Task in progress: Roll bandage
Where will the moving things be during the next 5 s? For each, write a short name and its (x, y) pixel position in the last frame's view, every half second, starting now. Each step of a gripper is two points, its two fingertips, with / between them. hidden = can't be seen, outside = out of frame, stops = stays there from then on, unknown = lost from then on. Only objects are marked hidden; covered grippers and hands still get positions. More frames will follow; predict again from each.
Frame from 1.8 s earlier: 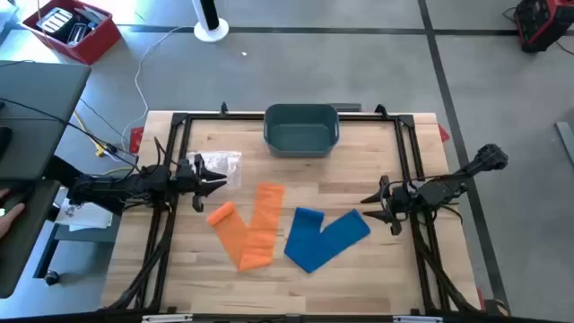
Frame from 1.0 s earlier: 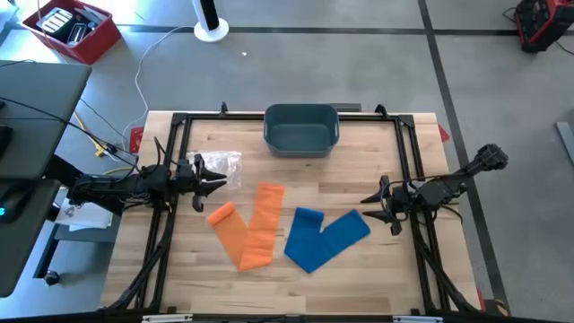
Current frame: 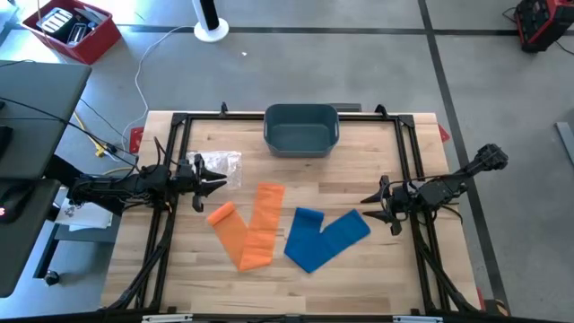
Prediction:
robot's left gripper: (227, 177)/(227, 182) (225, 174)/(225, 178) (216, 160)/(216, 163) (244, 170)/(244, 171) (276, 207)/(276, 208) (289, 210)/(293, 215) (293, 209)/(298, 214) (297, 207)/(302, 213) (297, 213)/(301, 219) (305, 220)/(308, 226) (308, 231)/(308, 234)
robot's right gripper: (362, 213)/(360, 203) (360, 207)/(360, 197) (362, 200)/(362, 189) (364, 184)/(364, 176) (339, 222)/(340, 216) (328, 230)/(332, 222) (321, 224)/(326, 217) (316, 227)/(321, 220) (317, 223)/(320, 218) (319, 231)/(319, 230) (328, 234)/(328, 234)

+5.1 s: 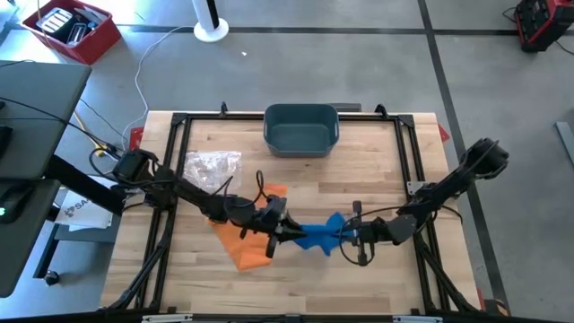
blue bandage: (325, 234) (324, 234) (321, 231) (318, 228) (313, 222) (312, 222) (313, 223) (313, 223) (307, 217) (319, 223) (321, 230)
robot's left gripper: (308, 233)/(307, 236) (308, 231)/(308, 235) (309, 233)/(309, 233) (307, 223)/(307, 223) (296, 207)/(296, 207) (297, 208)/(297, 208) (296, 211)/(296, 211) (296, 211)/(296, 211) (291, 198)/(291, 198) (286, 176)/(286, 176) (282, 179)/(282, 179)
robot's right gripper: (328, 233)/(328, 233) (328, 235)/(328, 232) (327, 238)/(326, 229) (337, 237)/(338, 225) (343, 237)/(343, 226) (336, 219)/(340, 210) (331, 224)/(334, 215) (331, 221)/(334, 214) (332, 224)/(333, 223) (366, 291)/(366, 291) (374, 311)/(374, 311)

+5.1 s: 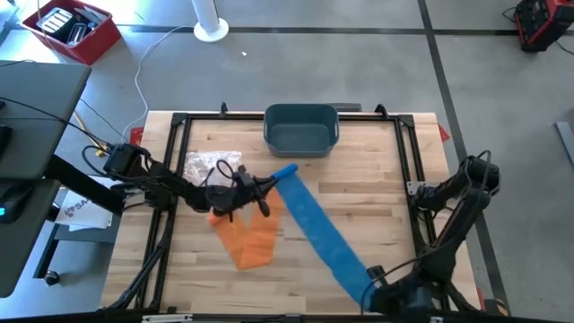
blue bandage: (321, 231) (325, 228) (319, 213) (326, 204) (324, 200) (318, 199) (320, 198) (313, 222) (307, 246) (302, 235) (297, 224)
robot's left gripper: (277, 180)/(277, 180) (277, 191)/(277, 191) (275, 220)/(275, 220) (274, 263)/(274, 263) (267, 279)/(267, 279) (263, 286)/(263, 286) (266, 294)/(266, 294) (274, 307)/(274, 307) (271, 321)/(271, 321) (256, 303)/(256, 303) (265, 242)/(265, 242)
robot's right gripper: (371, 311)/(371, 311) (382, 266)/(382, 266) (373, 208)/(373, 208) (378, 127)/(378, 127) (379, 98)/(379, 98) (369, 84)/(369, 84) (386, 63)/(386, 63) (366, 86)/(366, 86) (340, 140)/(340, 140) (331, 203)/(331, 203) (336, 240)/(336, 240)

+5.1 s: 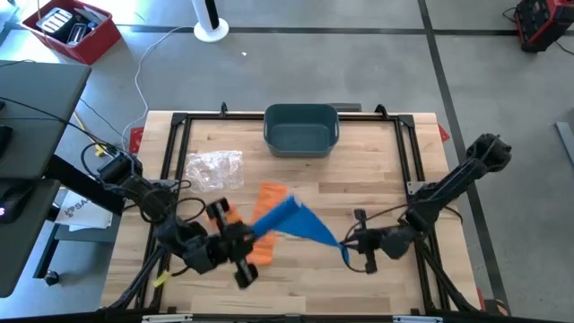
blue bandage: (296, 222) (300, 224) (304, 227) (308, 229) (308, 224) (308, 219) (311, 202) (316, 201) (321, 208) (328, 212) (335, 215)
robot's left gripper: (266, 226)/(266, 226) (261, 197)/(261, 197) (255, 204)/(255, 204) (260, 187)/(260, 187) (264, 194)/(264, 194) (277, 218)/(277, 218) (281, 225)/(281, 225) (279, 222)/(279, 222) (273, 207)/(273, 207) (273, 211)/(273, 211) (279, 235)/(279, 235)
robot's right gripper: (338, 245)/(338, 245) (343, 257)/(343, 257) (360, 285)/(360, 285) (384, 321)/(384, 321) (391, 302)/(391, 302) (357, 220)/(357, 220) (348, 158)/(348, 158) (363, 175)/(363, 175) (390, 258)/(390, 258) (406, 278)/(406, 278) (426, 205)/(426, 205)

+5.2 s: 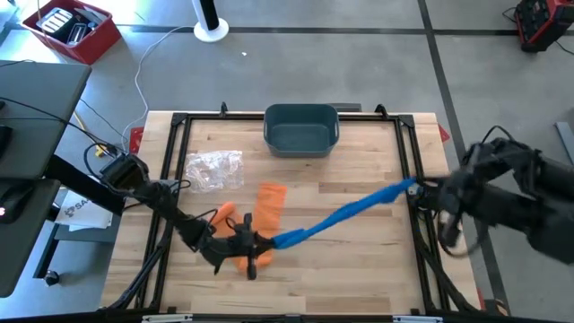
blue bandage: (338, 216) (322, 224) (306, 231) (290, 239) (295, 222) (300, 209) (305, 200) (311, 190) (304, 186) (296, 180) (287, 163)
robot's left gripper: (279, 246)/(279, 246) (273, 267)/(273, 267) (269, 284)/(269, 284) (270, 277)/(270, 277) (256, 221)/(256, 221) (246, 204)/(246, 204) (247, 206)/(247, 206) (252, 220)/(252, 220) (261, 248)/(261, 248) (254, 189)/(254, 189) (246, 165)/(246, 165)
robot's right gripper: (413, 178)/(413, 178) (360, 124)/(360, 124) (326, 128)/(326, 128) (321, 157)/(321, 157) (355, 194)/(355, 194) (398, 263)/(398, 263) (408, 249)/(408, 249) (398, 160)/(398, 160) (359, 130)/(359, 130) (357, 163)/(357, 163) (336, 145)/(336, 145)

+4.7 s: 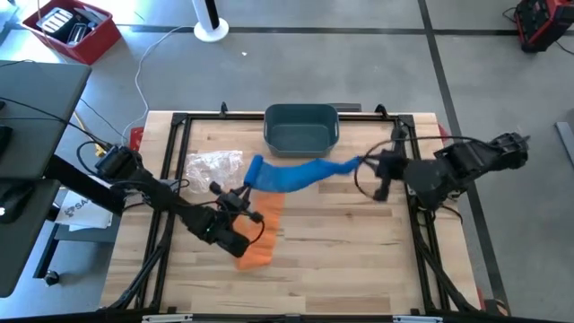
blue bandage: (294, 175) (282, 155) (305, 156) (309, 171) (303, 181) (293, 205) (290, 231) (290, 257) (292, 270) (299, 265) (312, 221)
robot's left gripper: (253, 179)/(253, 179) (242, 158)/(242, 158) (250, 174)/(250, 174) (282, 218)/(282, 218) (289, 255)/(289, 255) (283, 282)/(283, 282) (268, 308)/(268, 308) (266, 321)/(266, 321) outside (279, 307)/(279, 307) (292, 208)/(292, 208)
robot's right gripper: (357, 154)/(357, 154) (334, 147)/(334, 147) (380, 132)/(380, 132) (341, 110)/(341, 110) (311, 76)/(311, 76) (288, 83)/(288, 83) (281, 128)/(281, 128) (280, 175)/(280, 175) (276, 197)/(274, 190) (308, 199)/(304, 189) (345, 189)/(344, 179)

